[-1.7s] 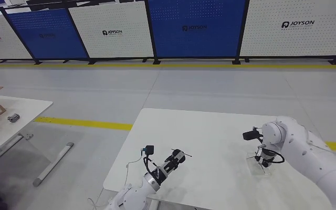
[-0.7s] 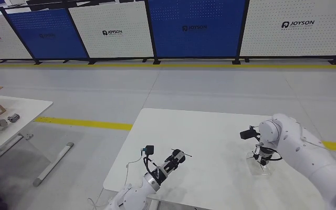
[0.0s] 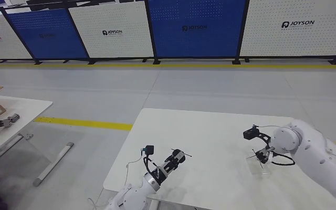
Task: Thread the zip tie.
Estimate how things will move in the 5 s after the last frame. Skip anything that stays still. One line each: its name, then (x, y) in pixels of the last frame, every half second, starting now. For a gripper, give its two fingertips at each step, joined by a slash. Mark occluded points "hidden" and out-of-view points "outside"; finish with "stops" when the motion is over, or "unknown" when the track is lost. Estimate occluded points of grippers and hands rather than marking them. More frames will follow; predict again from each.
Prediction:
black zip tie: (258, 159) (254, 155) (251, 152) (249, 149) (248, 146) (246, 143) (243, 139) (240, 141) (234, 139) (237, 136) (234, 139)
robot's right gripper: (258, 160)/(258, 160) (260, 160)/(260, 160) (251, 153)/(251, 153) (250, 152)/(250, 151) (248, 145)/(248, 145) (246, 146)/(247, 146) (241, 138)/(241, 138) (237, 141)/(238, 141) (231, 138)/(231, 138) (234, 135)/(234, 135) (228, 141)/(228, 141)

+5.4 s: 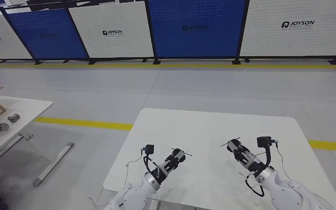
black zip tie: (182, 152) (191, 156) (191, 156) (190, 155) (190, 151) (191, 149) (191, 149) (191, 149) (191, 149) (191, 149) (194, 150)
black zip tie: (230, 142) (230, 142) (229, 143) (227, 148) (227, 148) (224, 148) (221, 148) (224, 153) (227, 160) (228, 160) (233, 158)
robot's left gripper: (184, 149)/(184, 149) (194, 154)/(194, 154) (194, 154)/(194, 154) (194, 154)/(194, 154) (193, 147)/(194, 147) (193, 147)/(194, 147) (193, 147)/(194, 147) (193, 147)/(194, 147) (193, 147)/(194, 147) (195, 146)/(196, 146) (199, 149)/(199, 149)
robot's right gripper: (228, 141)/(228, 141) (228, 141)/(228, 141) (226, 143)/(226, 143) (224, 146)/(224, 146) (224, 146)/(224, 146) (219, 147)/(220, 147) (218, 147)/(218, 147) (219, 152)/(219, 152) (224, 159)/(224, 159) stops

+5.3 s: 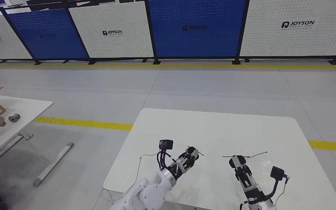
black zip tie: (236, 156) (231, 156) (227, 156) (222, 155) (219, 156) (218, 155) (216, 155) stops
robot's right gripper: (233, 155)/(233, 155) (229, 155)/(229, 155) (216, 155)/(216, 155) (219, 154)/(219, 154) (216, 155)/(216, 155) (215, 154)/(215, 154) stops

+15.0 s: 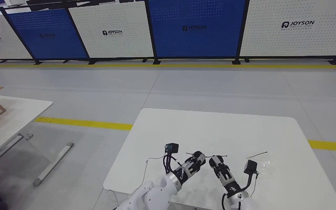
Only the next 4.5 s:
robot's left gripper: (205, 153)/(206, 153) (206, 154)/(206, 154) (203, 153)/(206, 153) (204, 152)/(204, 152) (205, 154)/(205, 154) (204, 154)/(204, 154) (200, 153)/(206, 153) (203, 153)/(203, 153) (204, 154)/(204, 154) (198, 147)/(199, 147)
robot's right gripper: (212, 155)/(212, 155) (210, 156)/(210, 156) (211, 156)/(211, 156) (211, 156)/(211, 156) (210, 156)/(210, 157) (211, 157)/(211, 157) (211, 156)/(211, 156) (210, 156)/(210, 156) (208, 156)/(208, 156) (215, 155)/(213, 163)

